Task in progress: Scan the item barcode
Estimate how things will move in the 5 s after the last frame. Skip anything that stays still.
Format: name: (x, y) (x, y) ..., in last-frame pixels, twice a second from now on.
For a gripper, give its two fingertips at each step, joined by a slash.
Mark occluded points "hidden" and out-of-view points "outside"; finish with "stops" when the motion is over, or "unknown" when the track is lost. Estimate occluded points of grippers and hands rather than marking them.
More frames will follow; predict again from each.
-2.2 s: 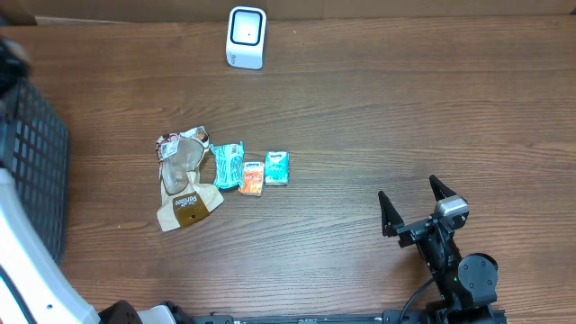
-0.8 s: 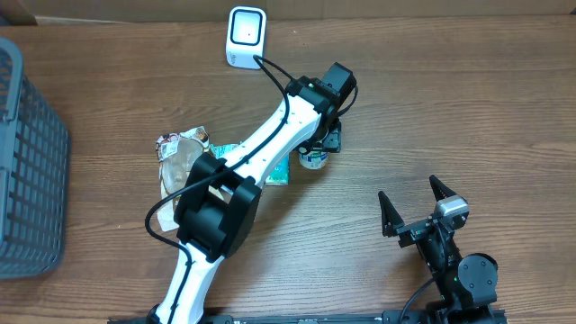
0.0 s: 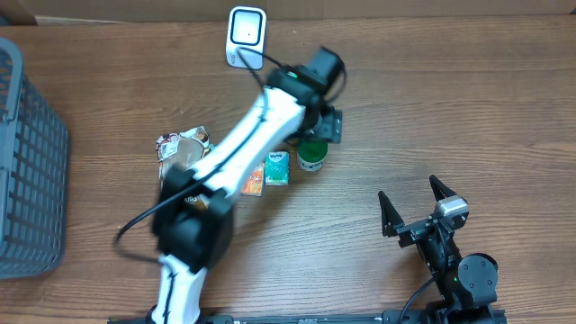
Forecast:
robot's left gripper: (293, 133)/(331, 133) (169, 101)/(219, 94) (94, 110)/(143, 96) (65, 106)/(116, 95) (39, 110)/(92, 97) (32, 113)/(87, 100) stops
robot's right gripper: (382, 193)/(427, 177) (382, 193)/(427, 177) (382, 193)/(427, 177) (382, 193)/(427, 177) (382, 193)/(427, 177) (382, 193)/(427, 177) (382, 193)/(427, 177) (382, 193)/(427, 177) (383, 191)/(428, 174) (377, 196)/(419, 175) (366, 169)/(408, 164)

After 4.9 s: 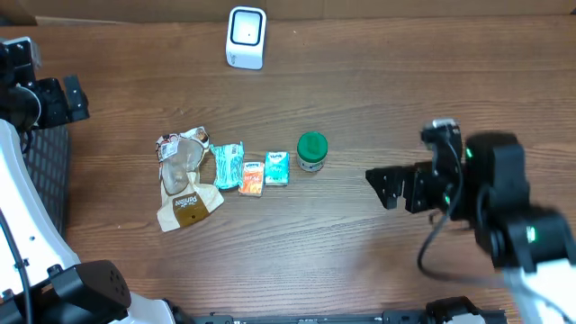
green-lidded jar: (312, 151) (312, 151) (312, 151) (312, 151) (305, 146) (295, 139) (285, 132) (282, 101) (280, 65) (278, 28) (266, 10)
robot's right gripper: (370, 176)/(412, 167) (344, 123)/(381, 119) (298, 148)/(329, 124) (303, 156)/(331, 131) (299, 159)/(326, 135) (303, 155)/(320, 140) (284, 139)/(302, 129) (318, 99)/(319, 96) (298, 102)/(314, 99) (269, 39)/(294, 30) (258, 23)/(278, 4)

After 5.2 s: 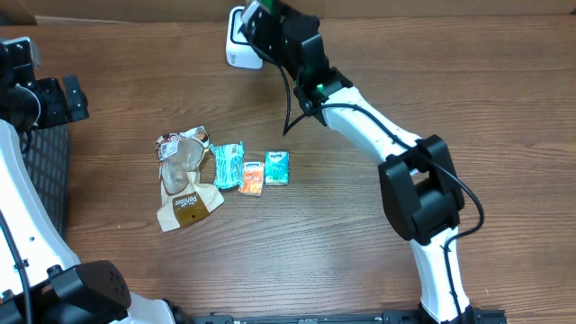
green-lidded jar: (262, 5) (252, 13) (252, 14) hidden hidden (378, 140) (378, 146) stops
robot's right gripper: (255, 26)/(270, 4) (246, 34)/(255, 12) (254, 32)/(264, 11) (253, 31)/(267, 9) (308, 71)/(332, 54) (367, 128)/(391, 125) (371, 140)/(394, 139) (363, 144)/(399, 142) (350, 115)/(391, 116) (287, 143)/(301, 143) (262, 172)/(275, 171)

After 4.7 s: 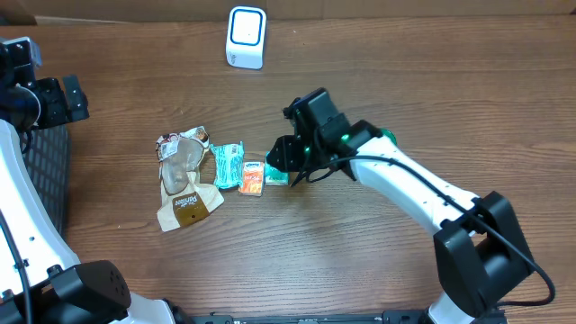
small teal tissue pack: (277, 168) hidden hidden (292, 166) (291, 159) (289, 151) (287, 140) (286, 134) (288, 139) (291, 148) (295, 157)
robot's right gripper: (271, 162)/(283, 161) (264, 180)/(277, 179) (267, 183)/(279, 183) (280, 164)/(298, 160) (271, 187)/(284, 184) (294, 174)/(307, 172) (290, 131)/(303, 130) (288, 138)/(303, 143) (286, 142)/(293, 145) (292, 159)/(292, 159) (296, 155)/(310, 150)

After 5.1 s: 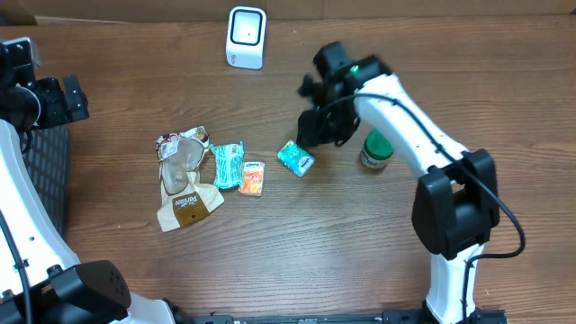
small teal tissue pack: (295, 158) (295, 158) (294, 158) (288, 154) (273, 124) (287, 103) (280, 62) (274, 17) hidden hidden (260, 24)
robot's right gripper: (301, 145)/(317, 141) (302, 154)/(322, 152) (303, 163)/(315, 158) (304, 168)/(304, 168) (287, 125)/(287, 125) (300, 111)/(300, 111) (292, 106)/(292, 106) (271, 13)/(271, 13) (256, 24)/(256, 24) (259, 28)/(259, 28) (276, 36)/(276, 36)

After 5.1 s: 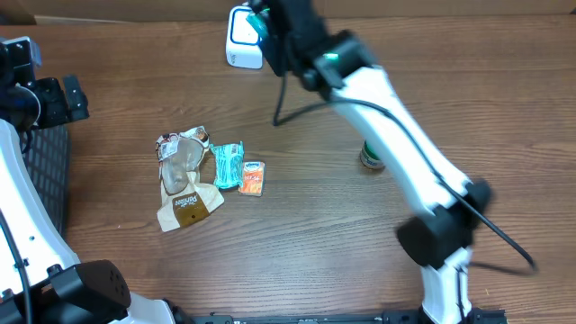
green-lidded jar: (379, 148) (379, 148) (388, 148) (397, 148) (397, 148) (397, 148) (397, 148) hidden hidden (397, 148) (397, 148)
small teal tissue pack: (260, 24) (320, 141) (338, 152) (356, 162) stops
small orange tissue pack: (252, 178) (252, 178) (252, 178) (252, 178) (261, 174) (270, 170) (278, 168) (281, 168) (279, 166) (277, 165) (274, 166)
robot's right gripper: (283, 39)/(283, 39) (330, 143)/(330, 143) (341, 149)/(375, 150) (312, 154)/(335, 156) (251, 189)/(272, 191) (262, 192)/(262, 192) (286, 179)/(301, 167) (291, 164)/(307, 165) (293, 175)/(293, 175) (292, 174)/(292, 174) (289, 169)/(289, 169)

